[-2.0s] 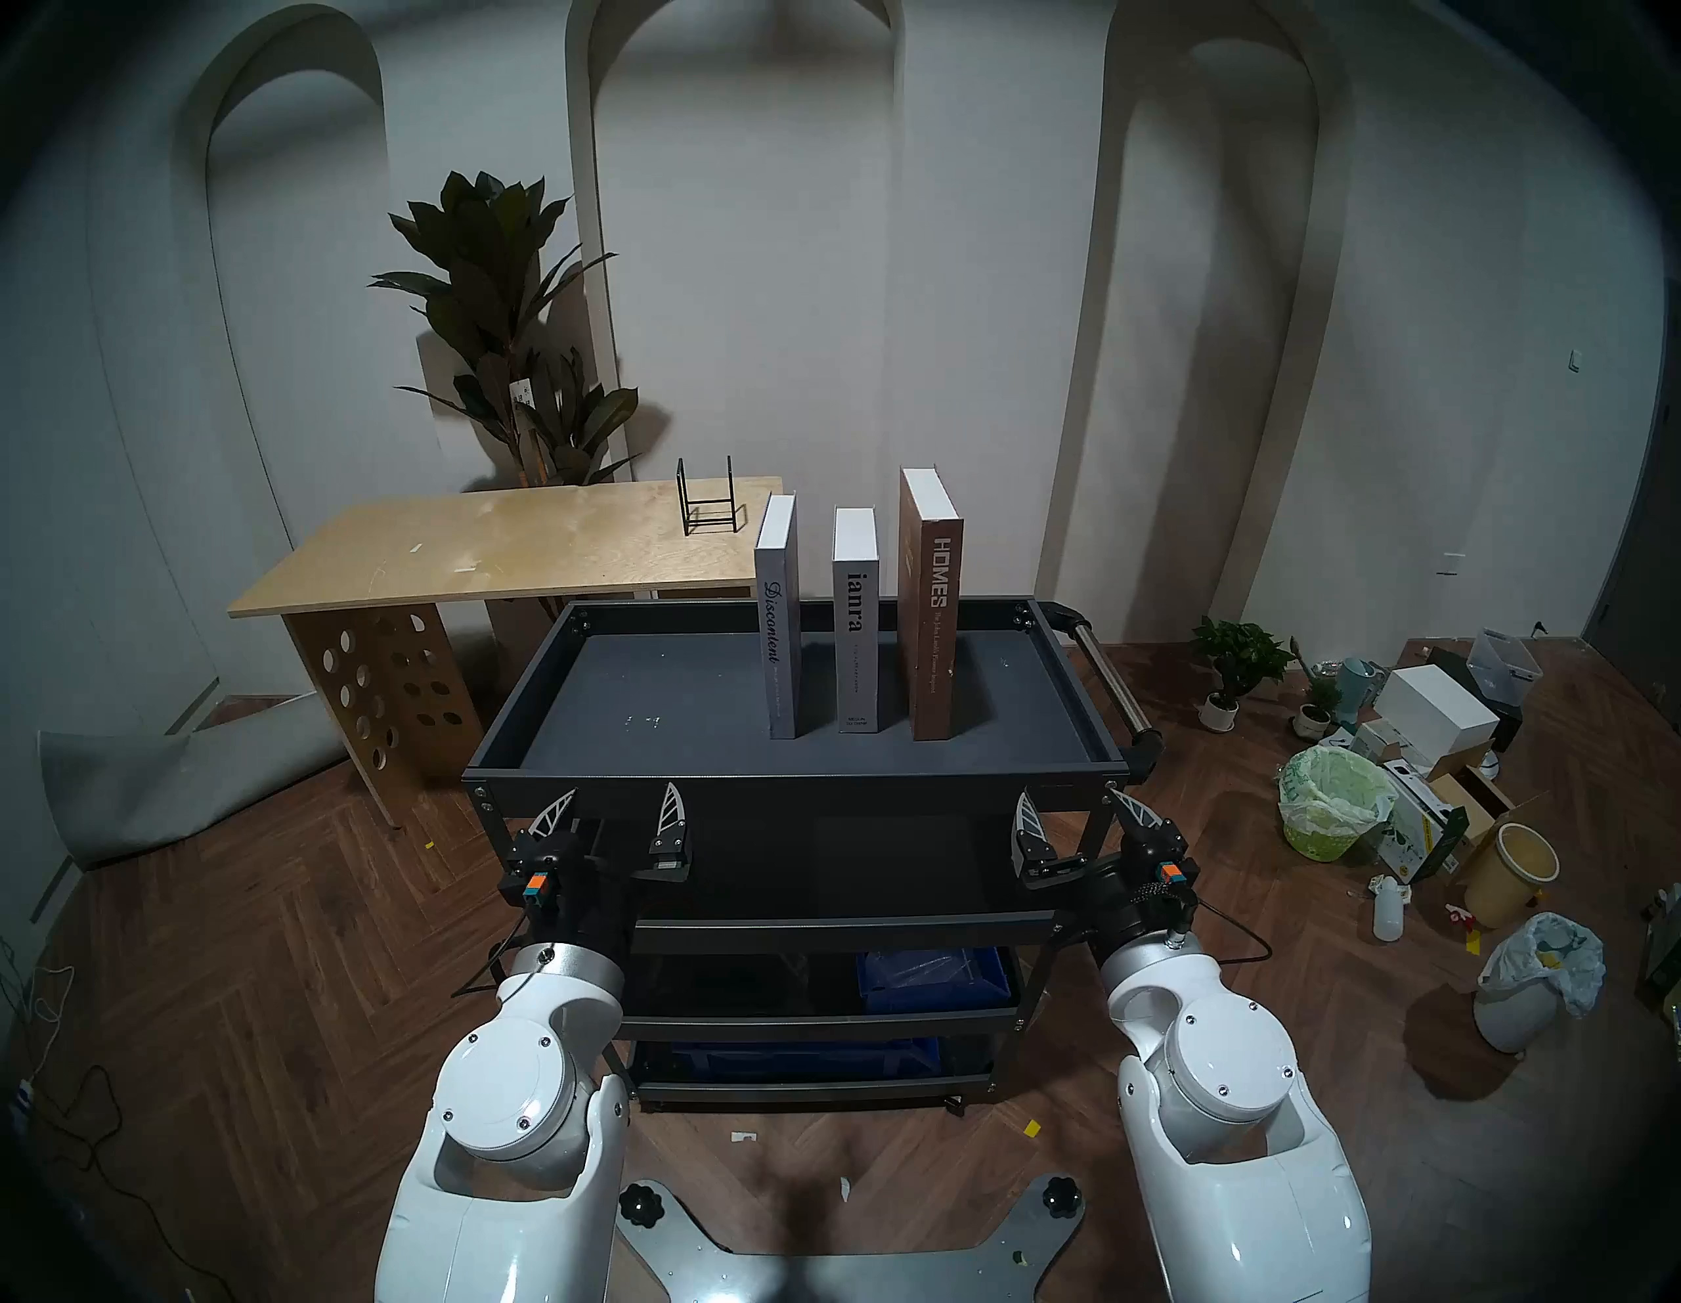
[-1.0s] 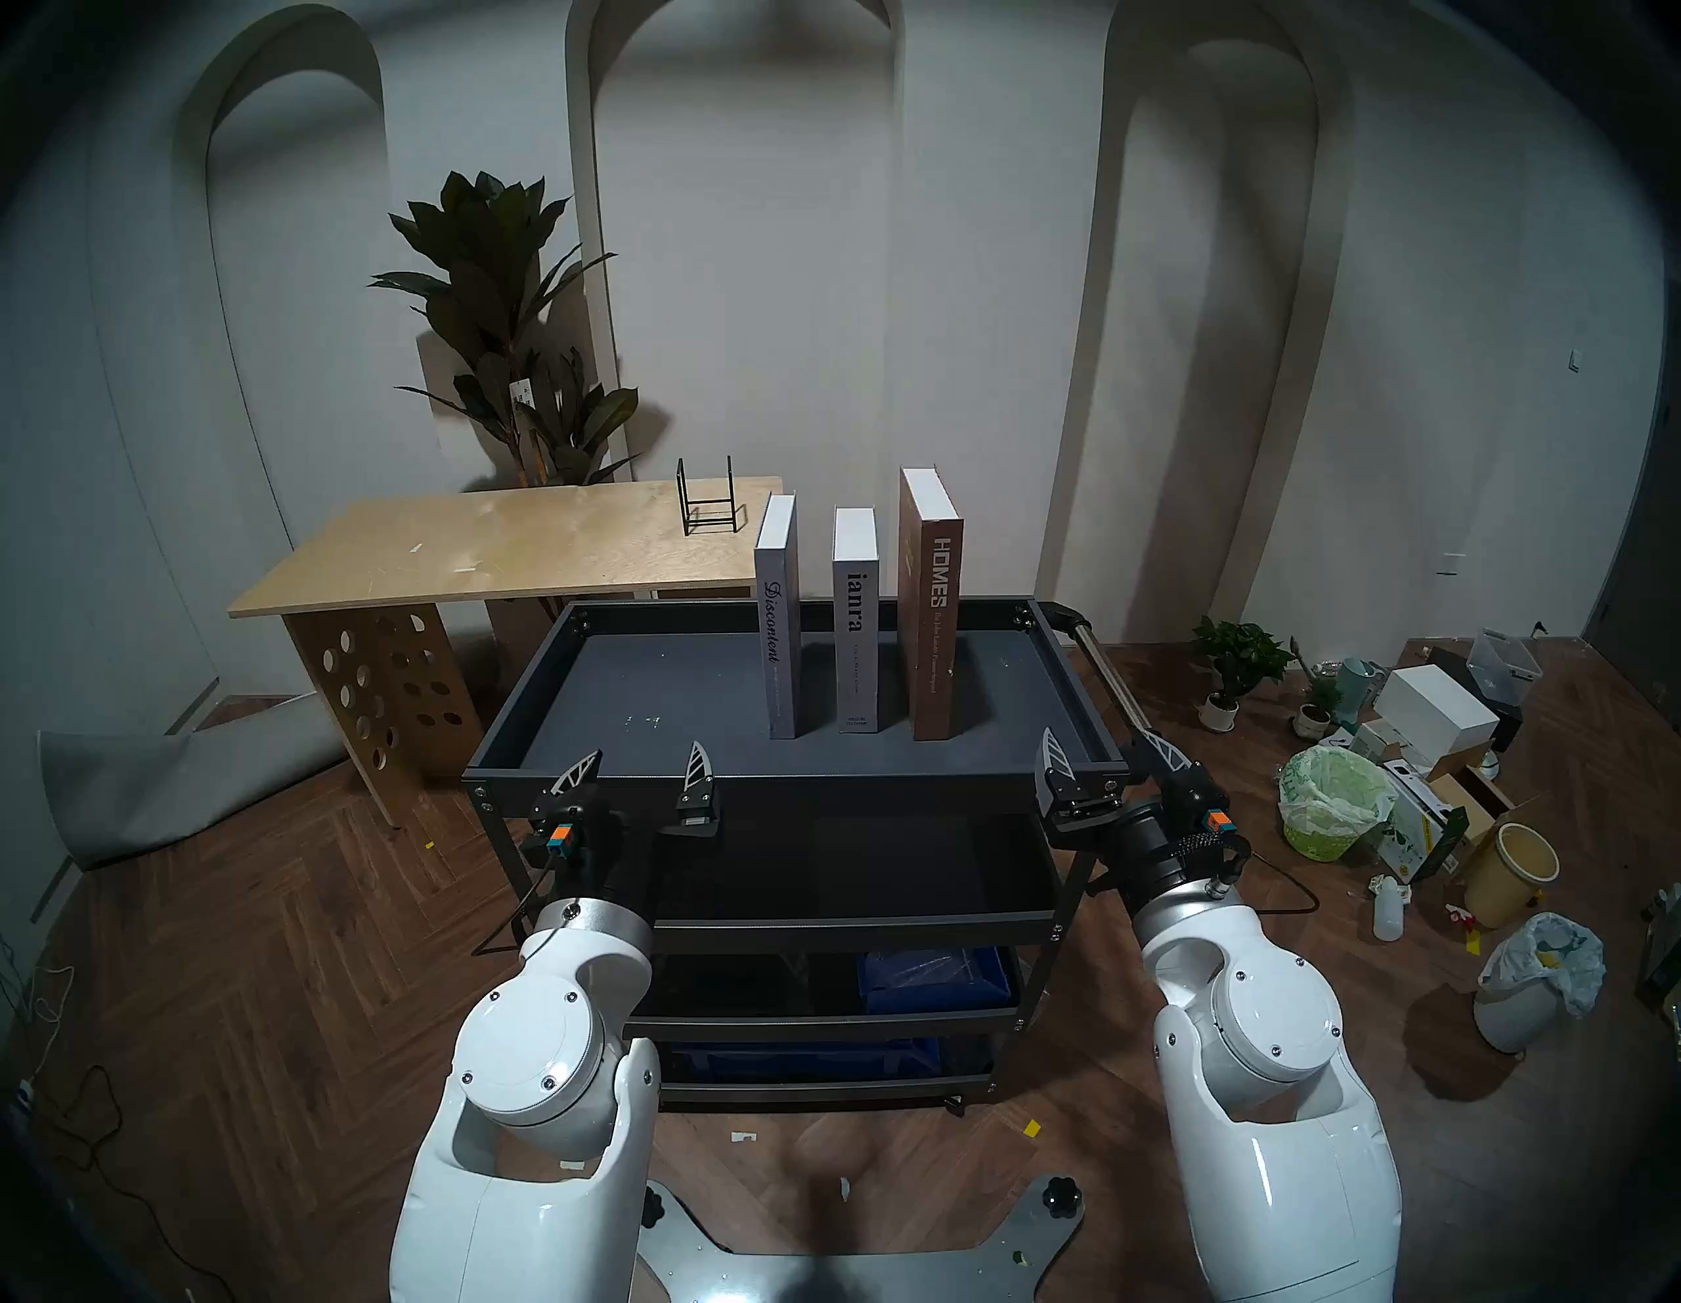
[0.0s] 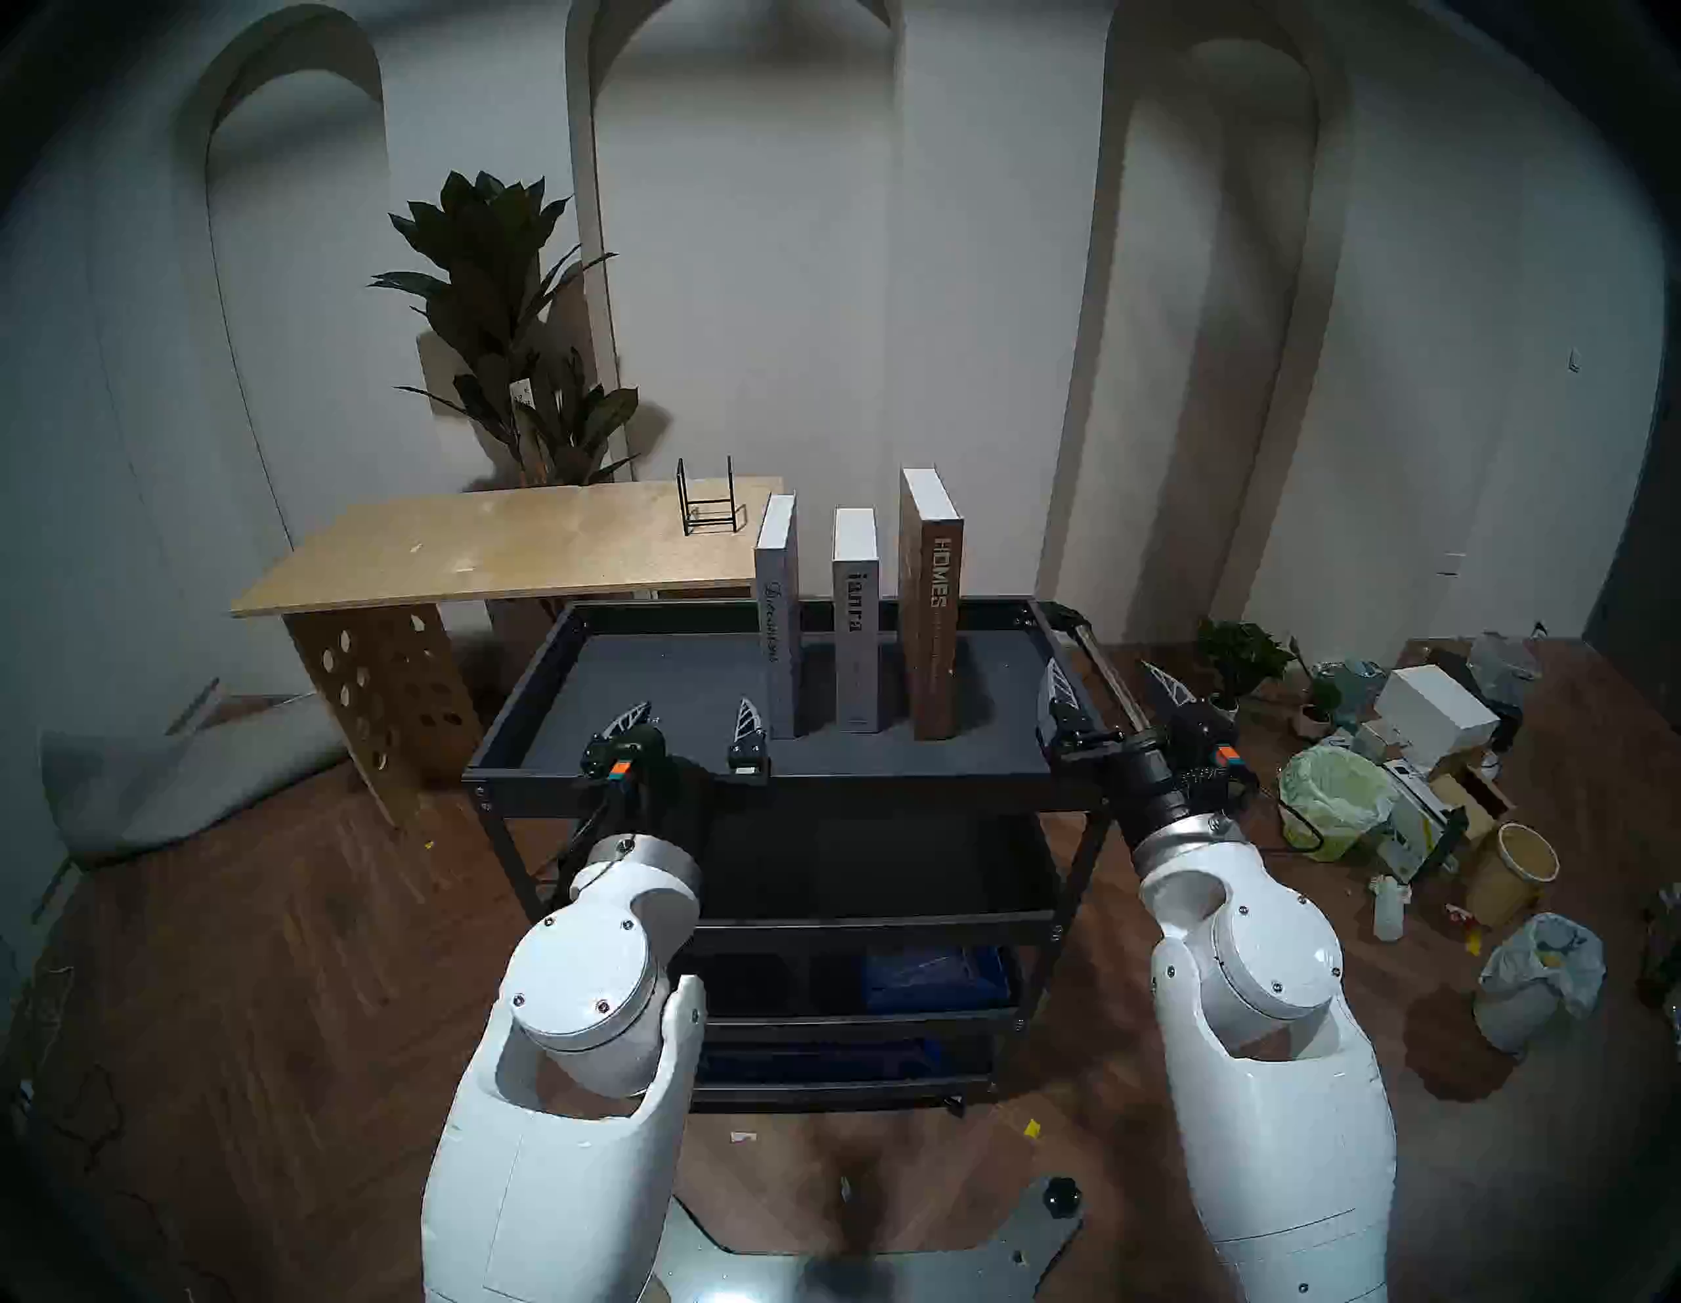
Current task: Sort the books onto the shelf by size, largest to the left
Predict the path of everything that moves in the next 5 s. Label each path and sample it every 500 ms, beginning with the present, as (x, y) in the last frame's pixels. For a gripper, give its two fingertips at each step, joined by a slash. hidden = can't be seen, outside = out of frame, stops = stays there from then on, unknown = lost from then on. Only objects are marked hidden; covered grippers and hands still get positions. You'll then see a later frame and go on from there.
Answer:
robot's left gripper: (646, 707)/(735, 703) (660, 685)/(750, 682) (618, 686)/(709, 679) (552, 691)/(643, 678) (535, 700)/(627, 686) (528, 709)/(620, 694) (534, 705)/(626, 691) (527, 704)/(620, 690) (511, 707)/(603, 690) stops
robot's right gripper: (1122, 659)/(1042, 660) (1110, 659)/(1030, 659) (1055, 627)/(977, 629) (1019, 600)/(942, 600) (985, 579)/(911, 577) (946, 566)/(874, 567) (968, 526)/(893, 525) (941, 531)/(868, 529) (943, 512)/(867, 509) (940, 537)/(866, 531) (947, 531)/(874, 524)

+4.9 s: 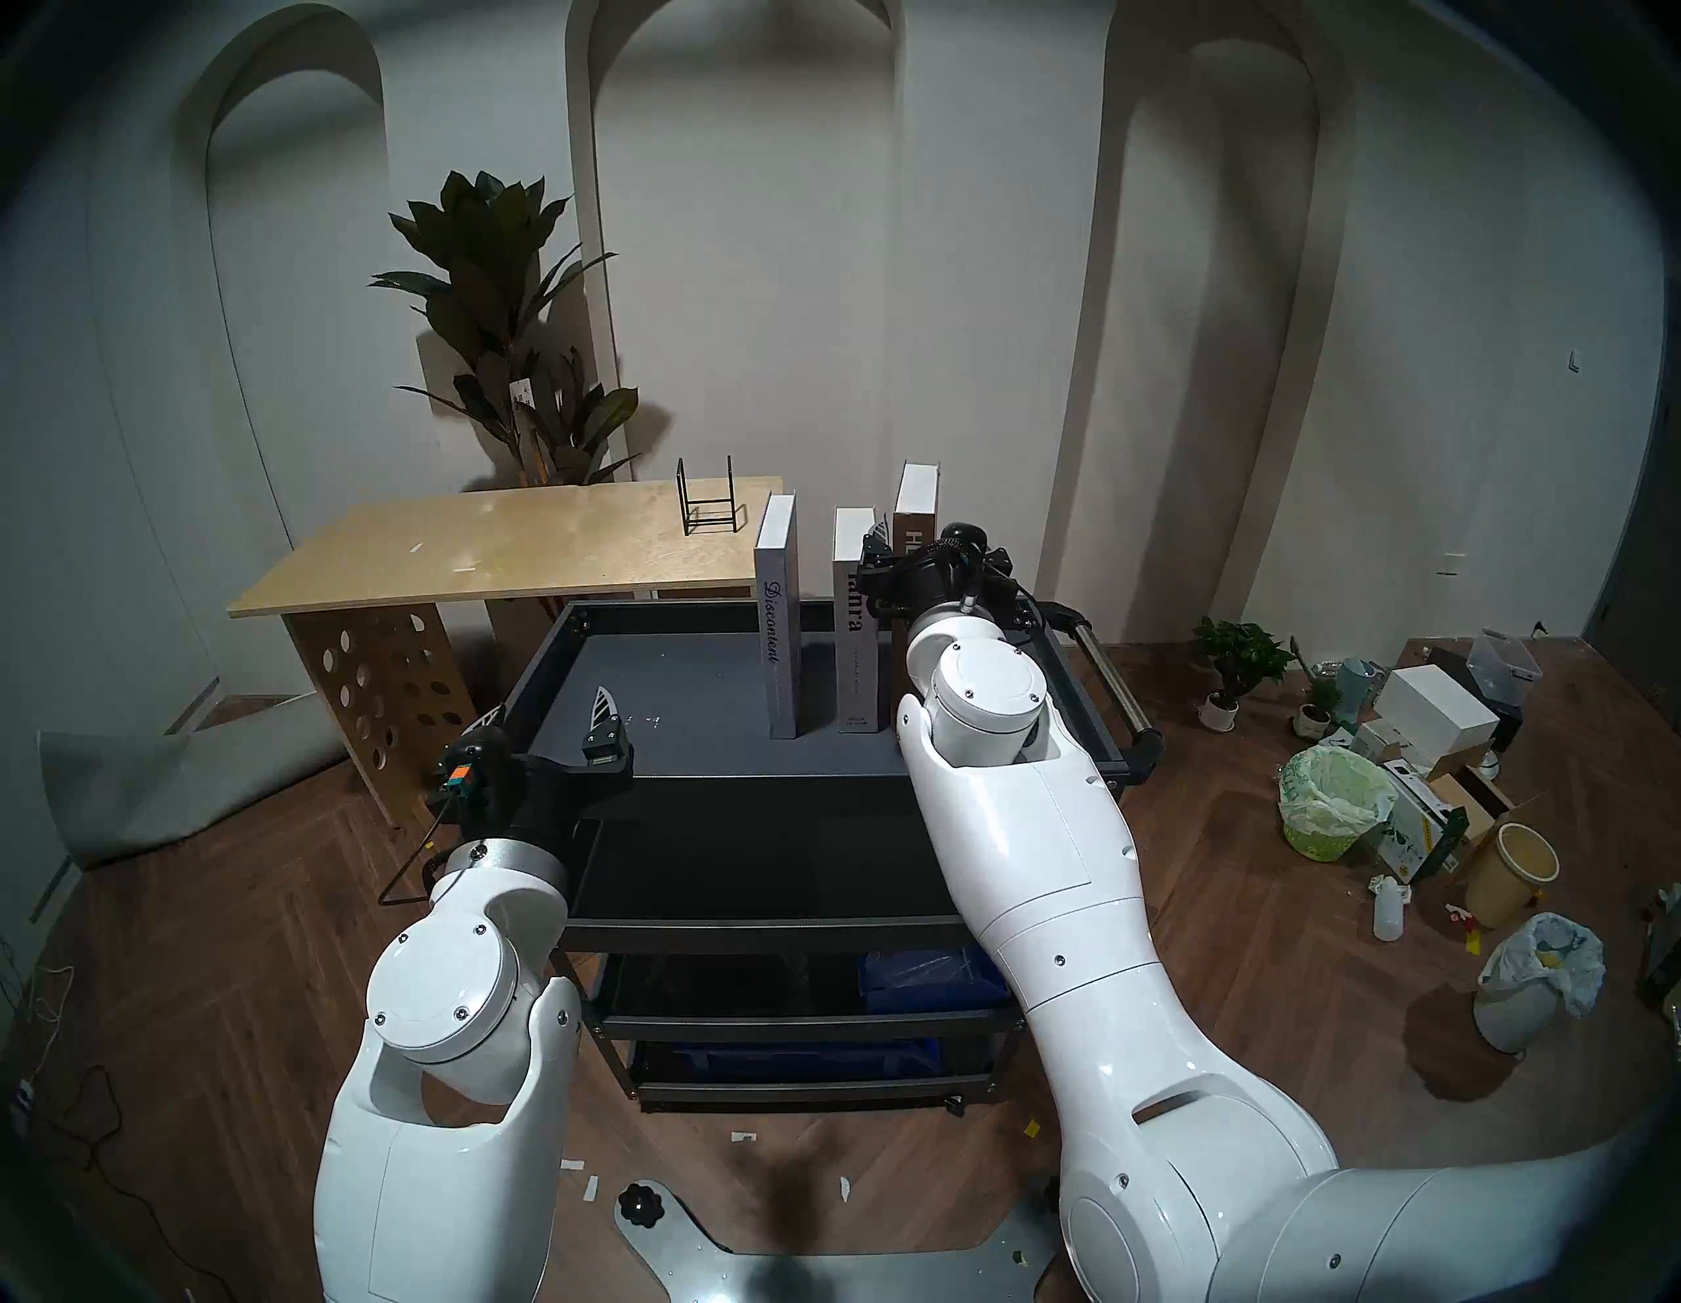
large brown HOMES book: (914, 599) (927, 596) (930, 594) (959, 557) (979, 448) (959, 351) (930, 297) hidden hidden hidden hidden
robot's left gripper: (500, 710)/(591, 693) (511, 710)/(601, 696) (522, 708)/(613, 695) (524, 710)/(615, 695) (538, 709)/(629, 695) (532, 704)/(624, 689) (473, 716)/(568, 696) (412, 741)/(508, 714) (357, 761)/(450, 730) (329, 778)/(418, 744) (319, 786)/(405, 751)
robot's right gripper: (946, 529)/(872, 522) (960, 528)/(887, 518) (942, 524)/(909, 520) (971, 485)/(938, 482) (1011, 385)/(975, 380) (984, 225)/(941, 217) (888, 171)/(843, 161) (767, 197)/(724, 191) (675, 238)/(633, 232) (656, 348)/(619, 344) (663, 437)/(629, 434)

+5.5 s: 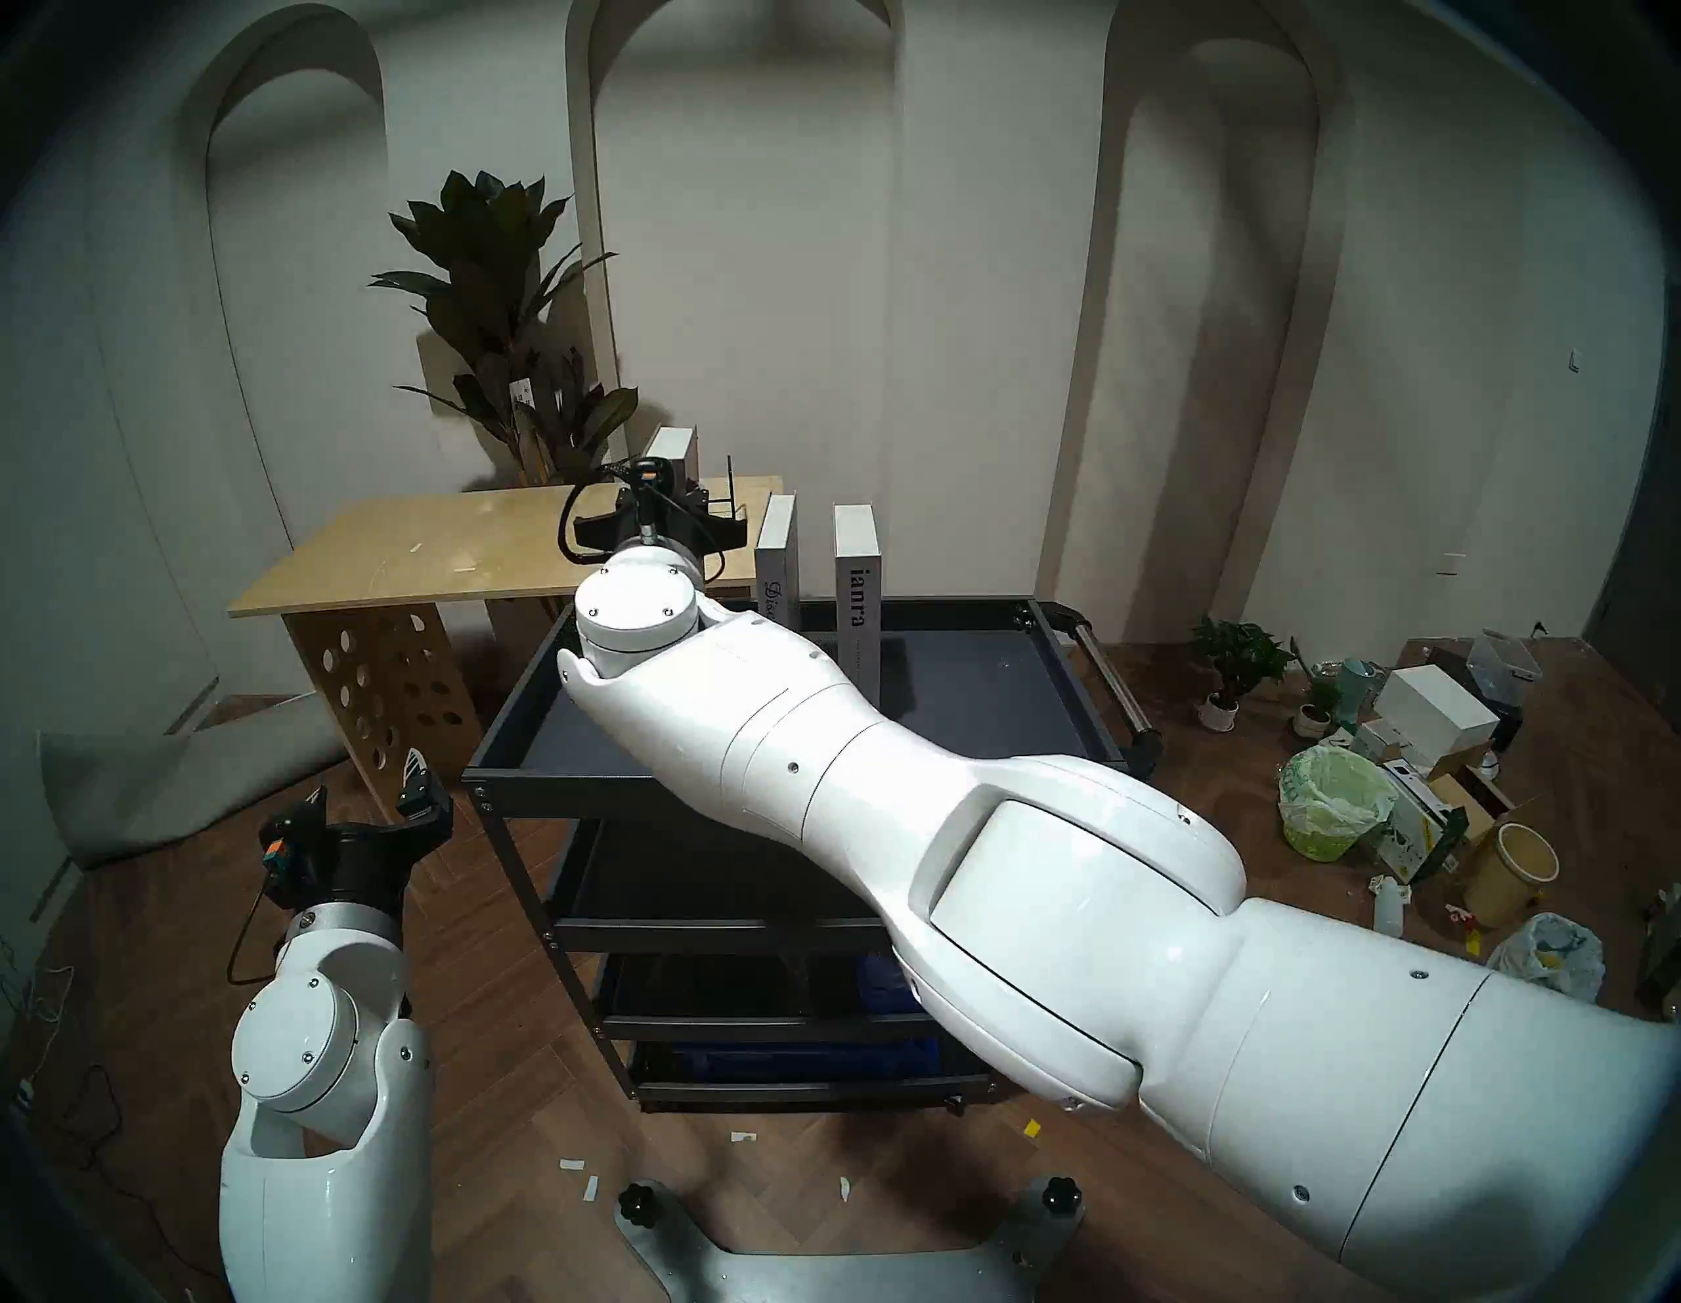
large brown HOMES book: (680, 565) (687, 589) stops
robot's left gripper: (316, 792)/(402, 756) (317, 798)/(402, 763) (319, 798)/(404, 763) (323, 798)/(409, 764) (340, 793)/(426, 760) (347, 787)/(432, 755) (353, 784)/(439, 752) (357, 782)/(442, 751) (374, 774)/(459, 744) (414, 733)/(503, 709) (447, 705)/(538, 685)
robot's right gripper: (670, 481)/(637, 479) (680, 508)/(648, 508) (686, 526)/(655, 526) (687, 528)/(656, 528) (692, 532)/(660, 532) (711, 540)/(659, 539) (724, 539)/(648, 537) (718, 502)/(639, 496) (695, 393)/(606, 370) (871, 364)/(792, 336) (1055, 408)/(985, 380)

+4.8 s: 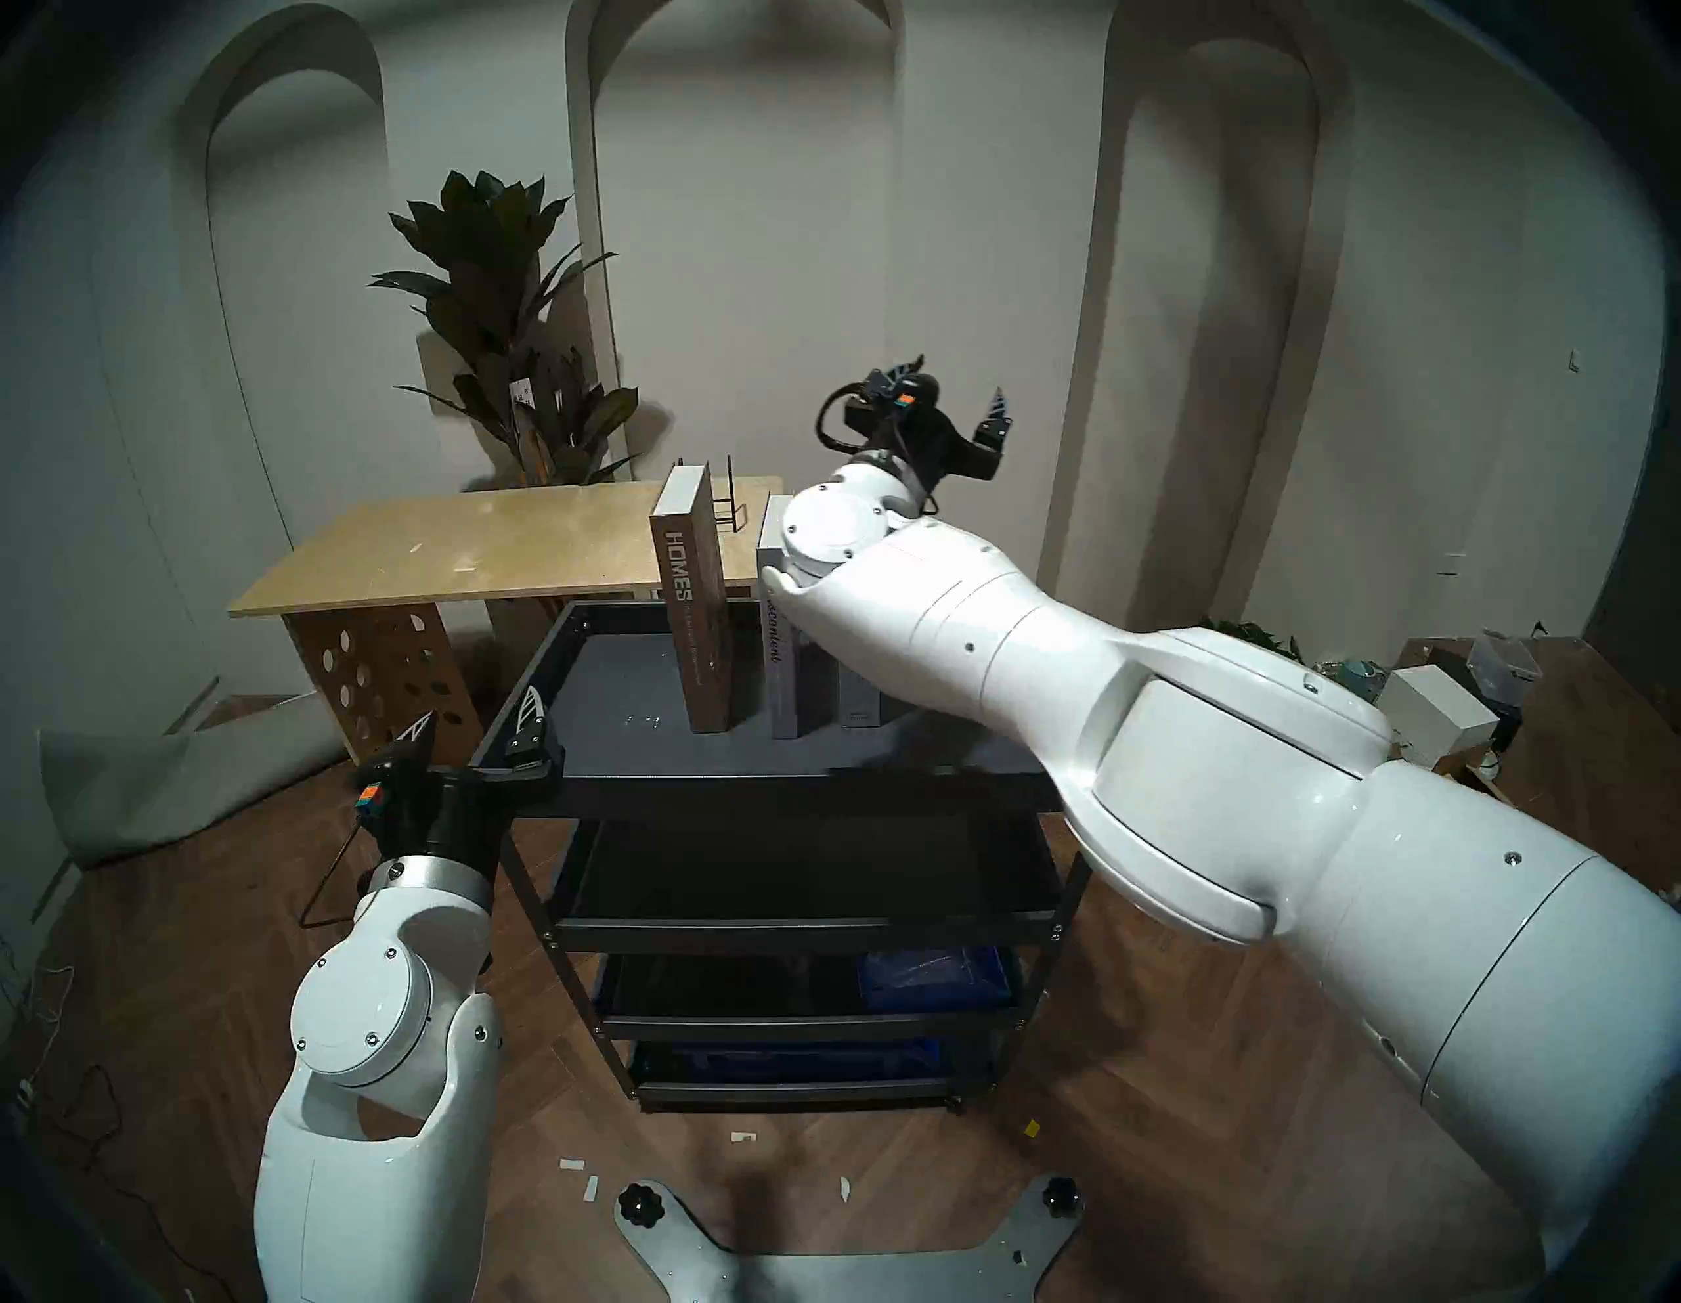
robot's left gripper: (433, 714)/(524, 692) (471, 690)/(563, 673) (494, 648)/(589, 635) (516, 609)/(613, 602) (508, 599)/(604, 596) (485, 602)/(581, 601) (483, 602)/(576, 604) (488, 597)/(579, 602) (511, 593)/(601, 601) (536, 601)/(623, 612) (552, 602)/(638, 615)
robot's right gripper: (991, 392)/(918, 364) (1152, 437)/(1084, 409) (1251, 473)/(1184, 446) (1282, 477)/(1214, 453) (1267, 467)/(1198, 445) (1200, 470)/(1131, 450) (1160, 498)/(1092, 480) (1146, 494)/(1079, 476) (1115, 504)/(1049, 488) (1077, 542)/(1012, 532) (1054, 558)/(989, 554)

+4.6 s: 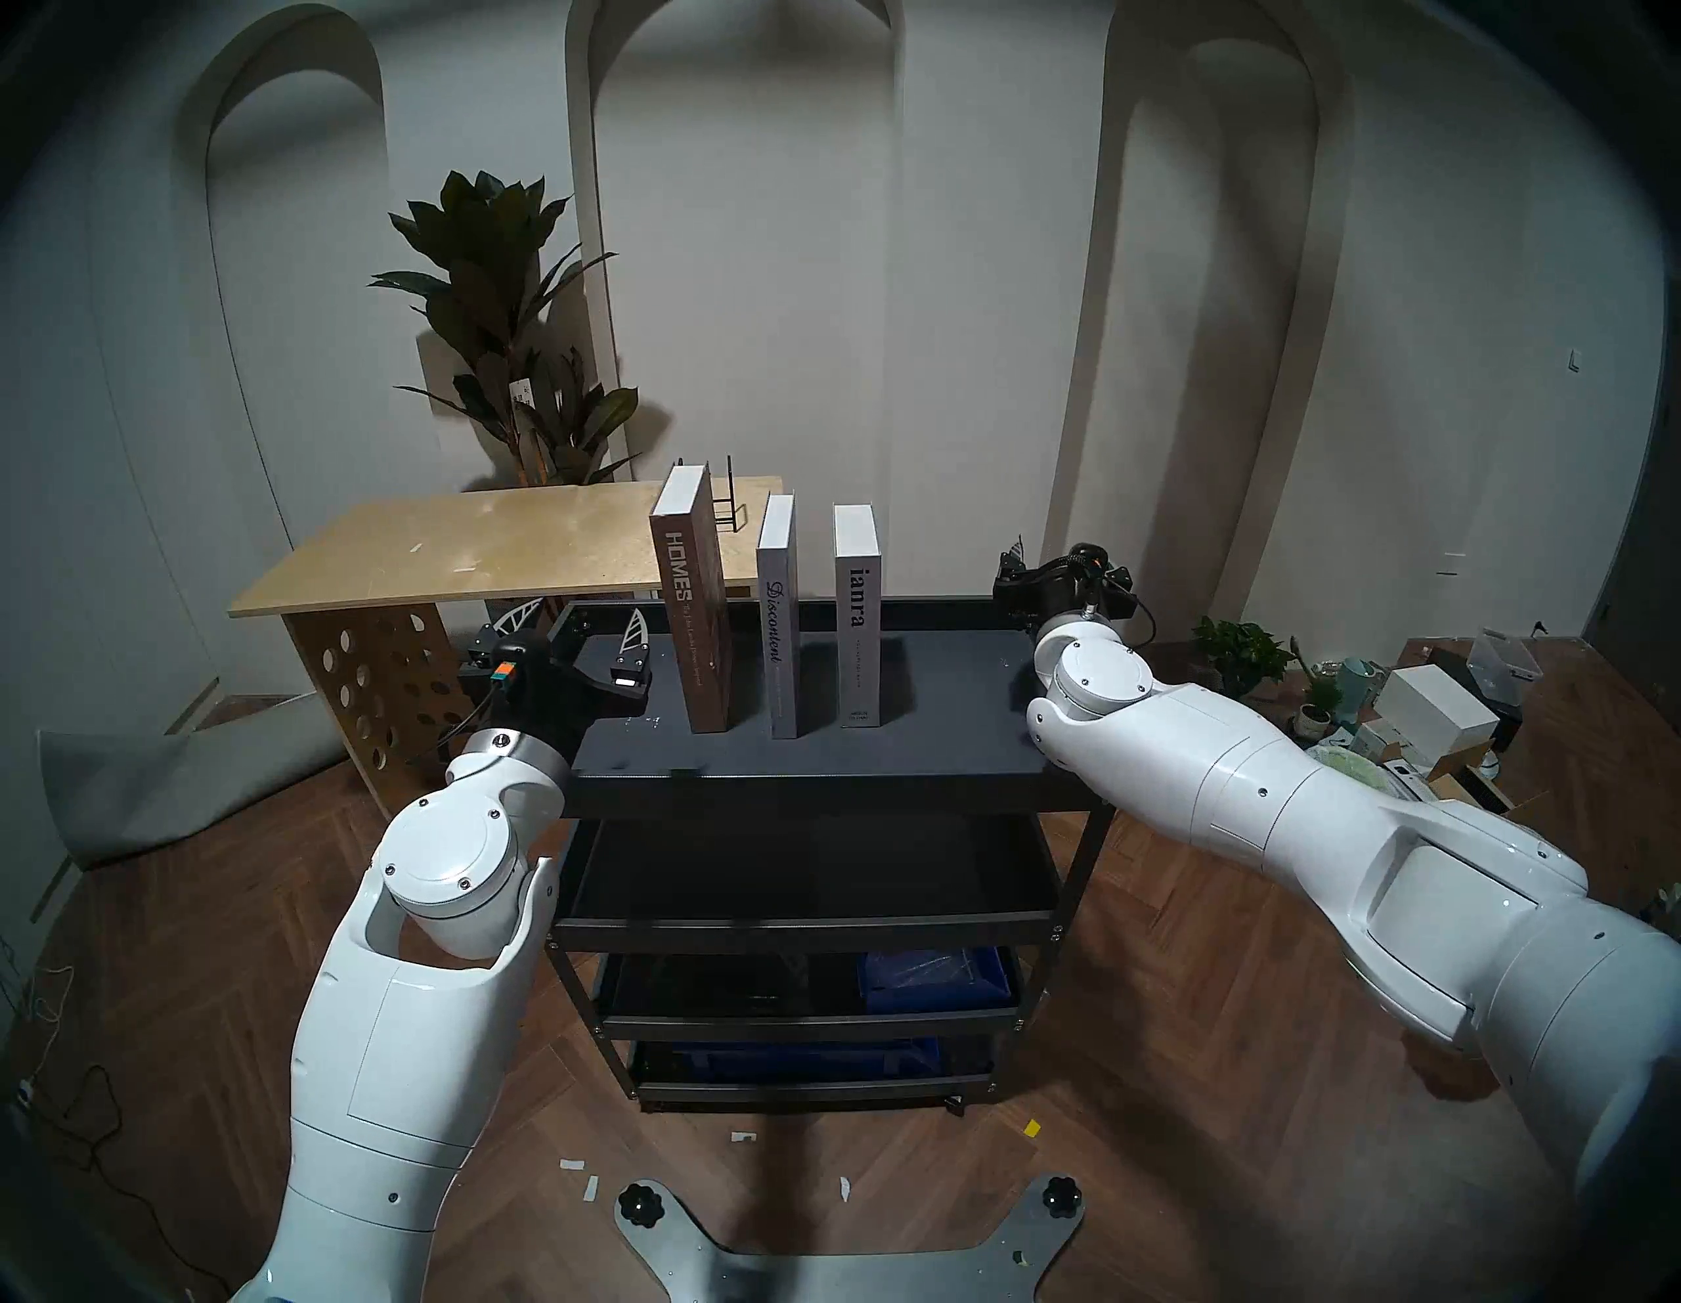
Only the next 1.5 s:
robot's right gripper: (1071, 550)/(1006, 543) (1049, 558)/(985, 554) (1018, 566)/(956, 567) (980, 589)/(920, 597)

